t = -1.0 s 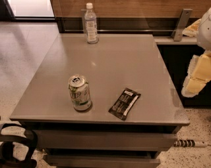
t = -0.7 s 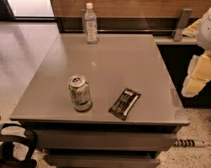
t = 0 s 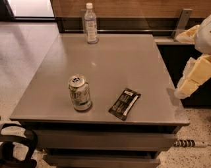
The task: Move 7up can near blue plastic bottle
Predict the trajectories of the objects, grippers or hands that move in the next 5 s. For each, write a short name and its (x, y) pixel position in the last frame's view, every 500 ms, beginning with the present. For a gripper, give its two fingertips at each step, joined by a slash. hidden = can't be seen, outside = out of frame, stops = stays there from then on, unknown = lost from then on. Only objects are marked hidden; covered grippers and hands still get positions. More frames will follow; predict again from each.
robot gripper: (177, 95)/(177, 38) (158, 100)/(160, 48) (138, 103)/(144, 54) (123, 106)/(131, 57) (116, 107)/(126, 59) (107, 109)/(120, 61) (96, 112)/(110, 65) (86, 114)/(101, 68) (77, 116)/(92, 70) (71, 108)/(82, 76) (70, 100)/(78, 81)

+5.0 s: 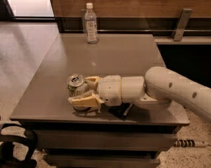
7up can: (79, 93) (80, 90) (95, 73) (110, 55) (116, 45) (121, 36) (123, 31) (121, 31) (117, 32) (111, 33) (105, 34)
robot gripper: (70, 100)/(78, 81) (72, 97)/(80, 78) (87, 78)/(94, 63) (103, 58)/(108, 47) (108, 48)/(114, 38) (114, 38)/(119, 30) (116, 33)/(121, 26) (114, 33)/(119, 26) (110, 33)/(114, 27) (104, 34)/(109, 28) (98, 35)/(103, 29)

